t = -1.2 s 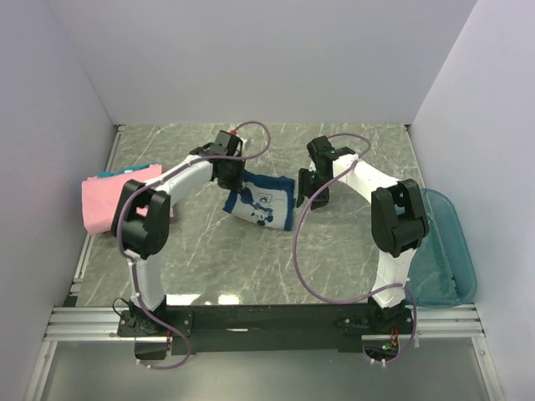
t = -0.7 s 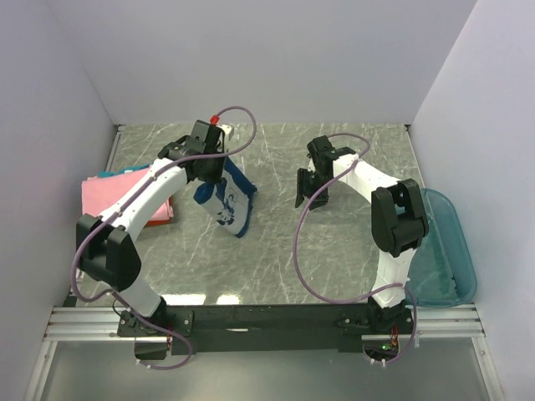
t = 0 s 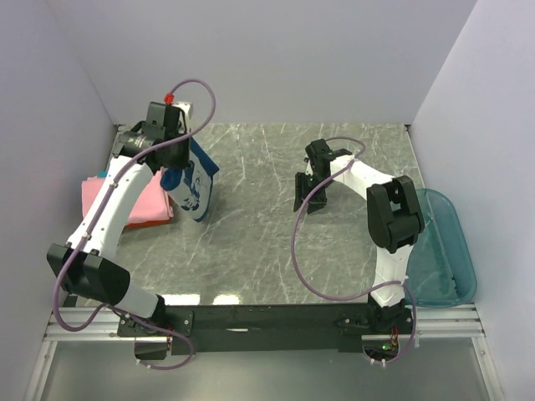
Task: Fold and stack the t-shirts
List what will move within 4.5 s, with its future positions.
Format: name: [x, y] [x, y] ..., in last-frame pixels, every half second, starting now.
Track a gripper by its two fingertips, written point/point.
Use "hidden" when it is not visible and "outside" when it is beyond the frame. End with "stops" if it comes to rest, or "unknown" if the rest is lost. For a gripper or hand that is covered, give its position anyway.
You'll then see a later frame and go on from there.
folded blue t-shirt with cartoon print: [191, 179] [174, 168] [162, 167] [154, 177] [145, 186] [138, 195] [130, 201] [130, 228] stops
robot's left gripper: [186, 163]/[186, 163] [167, 149]/[167, 149] [153, 152]/[153, 152] [140, 161]/[140, 161] [127, 171]/[127, 171] [108, 188]/[108, 188] [85, 205]/[97, 195] [79, 193]/[103, 174] [140, 170]/[164, 156] [182, 181]/[208, 172]
robot's right gripper: [295, 210]/[307, 212] [295, 211]/[307, 213] [294, 211]/[306, 213] [294, 212]/[306, 214] [295, 216]/[307, 218] [296, 217]/[307, 218] [296, 216]/[308, 218] [296, 208]/[308, 210] [306, 190]/[319, 191] [327, 190]/[341, 193]

